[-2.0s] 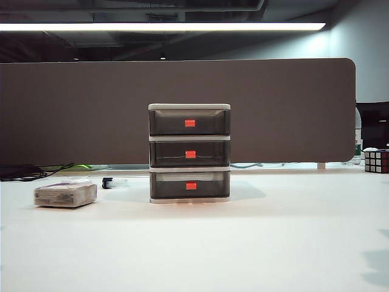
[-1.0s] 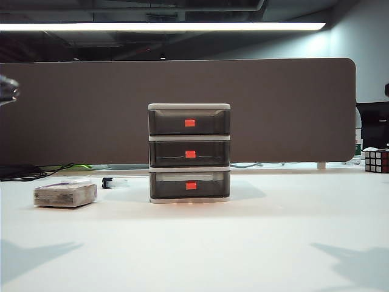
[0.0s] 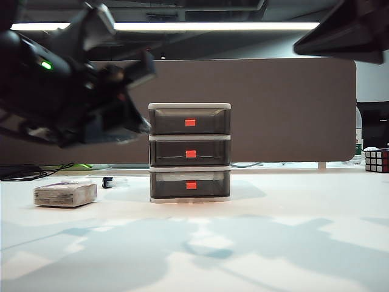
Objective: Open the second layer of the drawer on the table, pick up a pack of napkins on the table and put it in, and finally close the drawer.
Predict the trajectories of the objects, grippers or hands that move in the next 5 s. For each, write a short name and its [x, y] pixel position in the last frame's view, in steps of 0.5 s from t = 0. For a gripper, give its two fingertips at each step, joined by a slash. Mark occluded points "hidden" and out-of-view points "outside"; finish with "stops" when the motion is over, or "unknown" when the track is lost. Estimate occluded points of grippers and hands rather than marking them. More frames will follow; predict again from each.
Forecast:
robot's left gripper: [137, 132]/[149, 127] [174, 130]/[186, 125] [183, 154]/[195, 153] [186, 163]/[198, 162] [189, 158]/[207, 156] [182, 154]/[198, 152] [185, 155]/[193, 154] [186, 155]/[193, 154] [186, 155]/[188, 155] [172, 165]/[191, 164] [175, 158]/[191, 157]
robot's right gripper: [297, 47]/[297, 47] [257, 71]/[257, 71] [245, 67]/[245, 67] [239, 68]/[239, 68] [238, 68]/[238, 68] [238, 68]/[238, 68] [238, 68]/[238, 68] [238, 69]/[238, 69] [236, 88]/[236, 88] [234, 97]/[234, 97] [234, 97]/[234, 97]

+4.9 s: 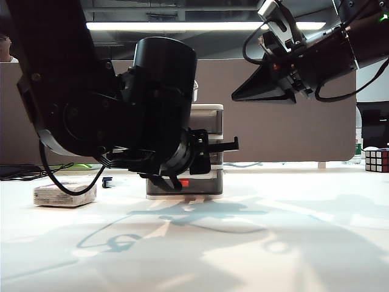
robot's left gripper: [174, 159]/[191, 158] [180, 153]/[196, 151] [174, 153]/[189, 151] [177, 150]/[191, 148] [182, 150]/[185, 149] [186, 149]/[188, 149] [187, 149]/[189, 149] [186, 150]/[189, 150] [186, 151]/[188, 150] [188, 154]/[209, 152] [179, 153]/[200, 150]
robot's right gripper: [234, 97]/[234, 97] [234, 97]/[234, 97] [234, 97]/[234, 97] [234, 97]/[234, 97] [234, 97]/[234, 97] [220, 99]/[220, 99] [208, 107]/[208, 107] [206, 106]/[206, 106] [205, 116]/[205, 116] stops

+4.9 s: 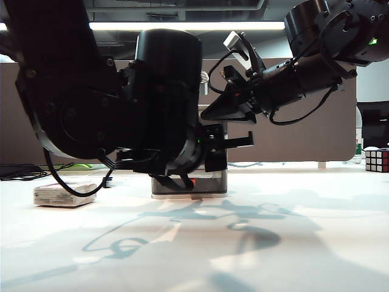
robot's left gripper: [183, 156]/[206, 154] [186, 152]/[207, 150] [184, 155]/[205, 153] [185, 156]/[199, 155] [189, 156]/[196, 156] [189, 155]/[192, 155] [185, 157]/[203, 155] [183, 152]/[199, 150] [175, 152]/[190, 150] [184, 151]/[186, 151] [186, 151]/[188, 151]

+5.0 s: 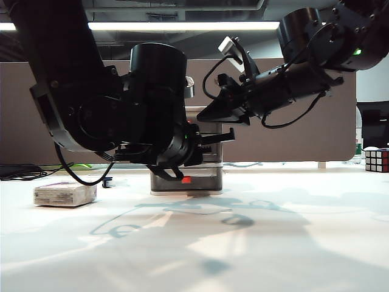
robot's left gripper: [187, 151]/[189, 151] [181, 156]/[184, 155] [180, 156]/[183, 155] [126, 137]/[148, 132] [21, 139]/[64, 134] [36, 154]/[84, 159] [57, 180]/[99, 187] [61, 186]/[101, 195] [65, 184]/[105, 192] [59, 178]/[99, 189] [57, 167]/[97, 177]
robot's right gripper: [199, 118]/[199, 118] [196, 120]/[196, 120] [196, 117]/[196, 117] [196, 119]/[196, 119] [189, 117]/[189, 117] [188, 116]/[188, 116] [188, 117]/[188, 117] [188, 118]/[188, 118] [188, 121]/[188, 121] [188, 124]/[188, 124] [188, 125]/[188, 125]

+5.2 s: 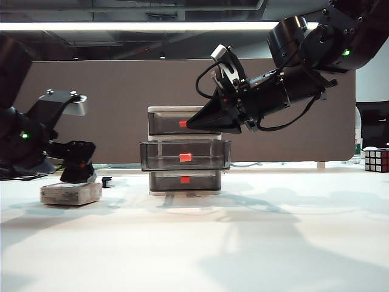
pack of napkins: [71, 194] [75, 194] [77, 194] [79, 192] [81, 182] [118, 114] [176, 105] [182, 124] [186, 139] [195, 151] [195, 151]
robot's left gripper: [54, 169]/[94, 178] [65, 190]/[102, 195] [68, 190]/[105, 195] [76, 194]/[106, 198] [79, 189]/[107, 192] [129, 102]/[153, 100] [176, 107]/[200, 105] [182, 124]/[206, 124] [183, 139]/[208, 140] [181, 138]/[213, 140] [163, 93]/[195, 93]
robot's right gripper: [188, 125]/[188, 125] [188, 126]/[188, 126] [188, 126]/[188, 126] [188, 126]/[188, 126] [188, 126]/[188, 126] [190, 112]/[190, 112] [218, 80]/[218, 80] [227, 78]/[227, 78] stops

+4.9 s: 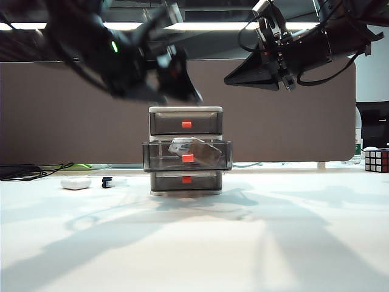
robot's left gripper: [167, 102]/[199, 102] [162, 116]/[162, 116] [174, 145]/[175, 144] [184, 156]/[186, 156] [184, 157]/[185, 157] [181, 146]/[183, 146] [174, 141]/[176, 141] [174, 141]/[176, 141] [114, 66]/[115, 67] [35, 40]/[37, 39] [36, 71]/[38, 71]
robot's right gripper: [226, 79]/[226, 79] [217, 72]/[217, 72] [200, 78]/[200, 78] [194, 96]/[194, 96] [195, 102]/[195, 102] [195, 103]/[195, 103] [196, 104]/[196, 104] [194, 104]/[194, 104] [222, 32]/[222, 32] [303, 5]/[303, 5] [374, 45]/[374, 45]

